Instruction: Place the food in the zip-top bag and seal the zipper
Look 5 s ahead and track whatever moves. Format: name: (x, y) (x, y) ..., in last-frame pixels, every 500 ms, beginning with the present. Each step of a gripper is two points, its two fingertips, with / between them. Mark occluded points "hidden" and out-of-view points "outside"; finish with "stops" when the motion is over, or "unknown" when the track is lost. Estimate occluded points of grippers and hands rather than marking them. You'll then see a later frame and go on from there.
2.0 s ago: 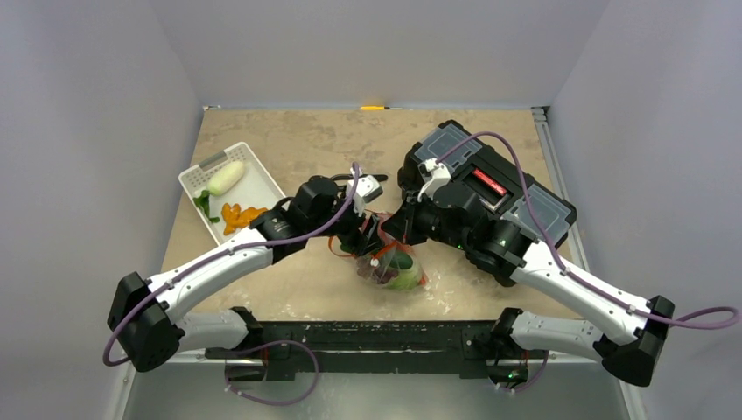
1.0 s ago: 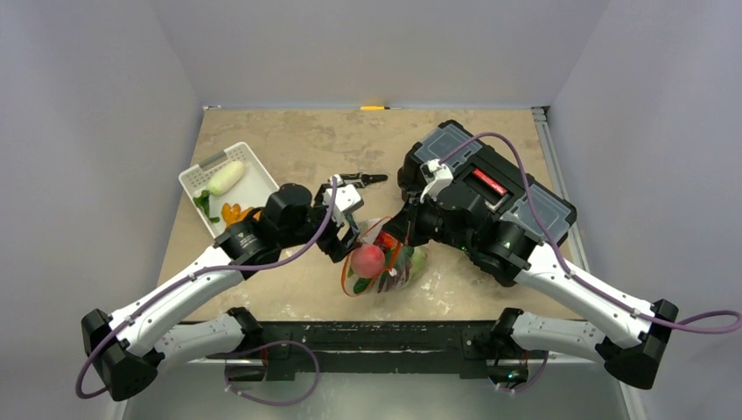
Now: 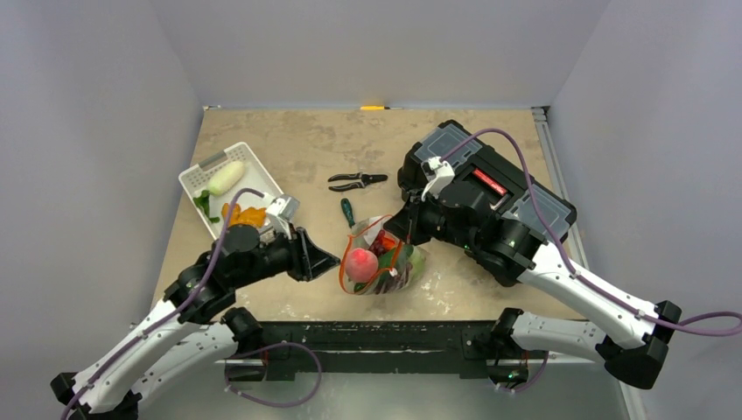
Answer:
clear zip-top bag with orange zipper: (380, 256) (381, 256) (376, 253) (367, 242) (363, 247) (360, 242) (359, 240) (358, 241) (358, 240) (358, 241) (352, 239)
pink-red peach: (361, 265) (361, 266) (371, 252) (361, 233) (345, 235) (342, 234) (341, 233) (340, 234) (339, 235) (339, 236) (331, 237)
robot's left gripper: (333, 256)/(340, 259) (349, 283)/(356, 284) (359, 271)/(359, 271) (342, 233)/(343, 232) (338, 247)/(339, 247) (339, 243)/(339, 242) (338, 243)/(339, 242) (337, 243)/(338, 243) (338, 243)/(338, 243) (337, 244)/(338, 244) (331, 243)/(332, 242)
robot's right gripper: (385, 224)/(386, 224) (382, 223)/(384, 222) (380, 222)/(381, 222) (380, 217)/(381, 217) (348, 255)/(361, 243) (355, 262)/(374, 242) (357, 245)/(367, 234) (358, 264)/(359, 263) (355, 245)/(358, 243) (371, 260)/(373, 258) (381, 249)/(401, 225)

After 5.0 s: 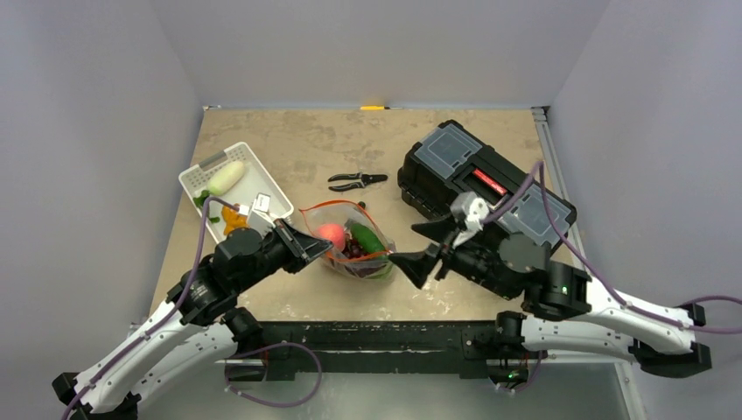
clear zip-top bag with orange zipper: (351, 239) (351, 239) (350, 239) (345, 241) (346, 246) (346, 250) stops
robot's left gripper: (331, 243)/(332, 242) (331, 243)/(332, 242) (331, 243)/(331, 242) (327, 243)/(328, 243) (308, 219)/(325, 238) (369, 225)/(367, 270) (378, 236)/(371, 278) (372, 242)/(370, 258) (369, 248)/(369, 250) (368, 247)/(368, 249) (371, 225)/(370, 269)
robot's right gripper: (386, 254)/(407, 227) (371, 273)/(389, 243) (374, 265)/(384, 251) (373, 252)/(375, 249) (371, 251)/(373, 248) (370, 257)/(372, 254) (371, 260)/(372, 257) (371, 261)/(372, 257) (365, 259)/(379, 237) (374, 259)/(381, 248) (375, 256)/(376, 255)

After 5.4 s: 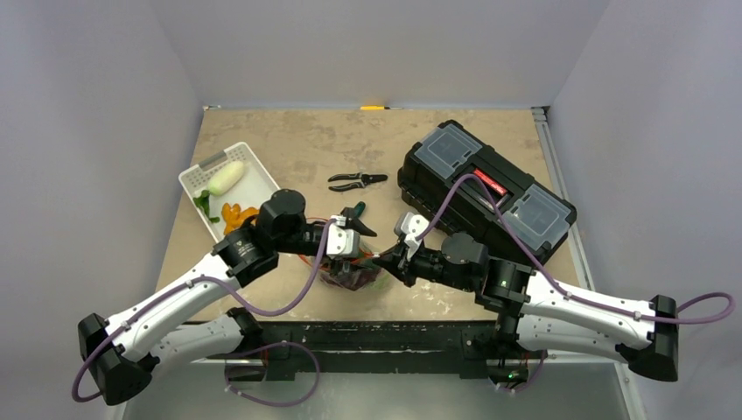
robot's left gripper: (376, 236)/(374, 267) (372, 244)/(371, 253) (372, 247)/(372, 255) (371, 249)/(371, 251) (372, 250)/(371, 252) (372, 250)/(371, 252) (372, 245)/(371, 255) (369, 234)/(368, 253) stops
robot's right gripper: (373, 260)/(374, 258) (377, 257)/(378, 256) (378, 258)/(378, 256) (374, 257)/(380, 247) (377, 250)/(385, 237) (371, 258)/(379, 243) (375, 254)/(376, 252) (378, 255)/(379, 252) (380, 257)/(389, 243) (379, 253)/(382, 248) (376, 252)/(378, 249)

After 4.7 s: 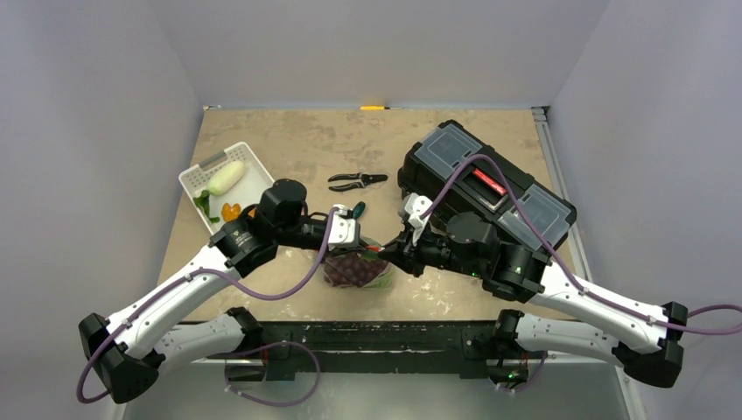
robot's left gripper: (368, 247)/(368, 249) (367, 249)/(367, 250) (366, 251)/(366, 253) (368, 252)/(368, 253) (368, 252)/(368, 253) (368, 252)/(368, 253) (376, 237)/(371, 270) (379, 248)/(378, 256) (380, 244)/(379, 256) (379, 247)/(378, 250) (378, 241)/(378, 244)
robot's right gripper: (379, 252)/(381, 249) (371, 251)/(373, 247) (362, 257)/(368, 245) (377, 253)/(382, 244) (378, 256)/(380, 251) (377, 255)/(378, 253) (379, 252)/(380, 250) (379, 252)/(380, 250) (381, 248)/(382, 246) (381, 249)/(382, 247) (396, 232)/(398, 230)

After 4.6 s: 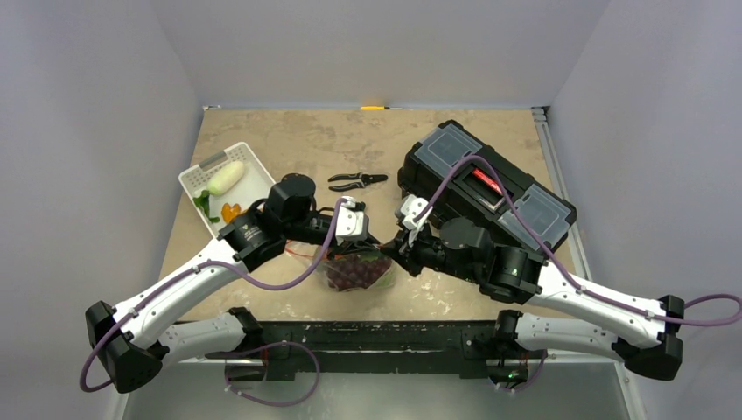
clear zip-top bag with orange zipper: (354, 265) (371, 261) (395, 255) (414, 252) (424, 252) (416, 254) (376, 268) (365, 277) (374, 259) (375, 255) (376, 252)
pink-red peach: hidden (352, 255) (375, 250) (392, 246) (401, 246) (397, 248) (362, 268) (349, 268) hidden (354, 255) (354, 254)
robot's left gripper: (379, 246)/(378, 249) (377, 240)/(377, 243) (375, 237)/(375, 241) (373, 238)/(373, 241) (372, 237)/(372, 240) (367, 226)/(367, 256) (314, 174)/(335, 201) (267, 155)/(299, 171) (265, 154)/(298, 169) (268, 154)/(300, 170) (272, 155)/(304, 171)
robot's right gripper: (382, 247)/(383, 245) (403, 227)/(404, 226) (435, 219)/(437, 218) (471, 217)/(473, 217) (483, 220)/(485, 220) (432, 222)/(434, 221) (377, 232)/(378, 231) (372, 238)/(373, 237) (367, 218)/(368, 217) (379, 217)/(381, 217) (372, 216)/(399, 204)

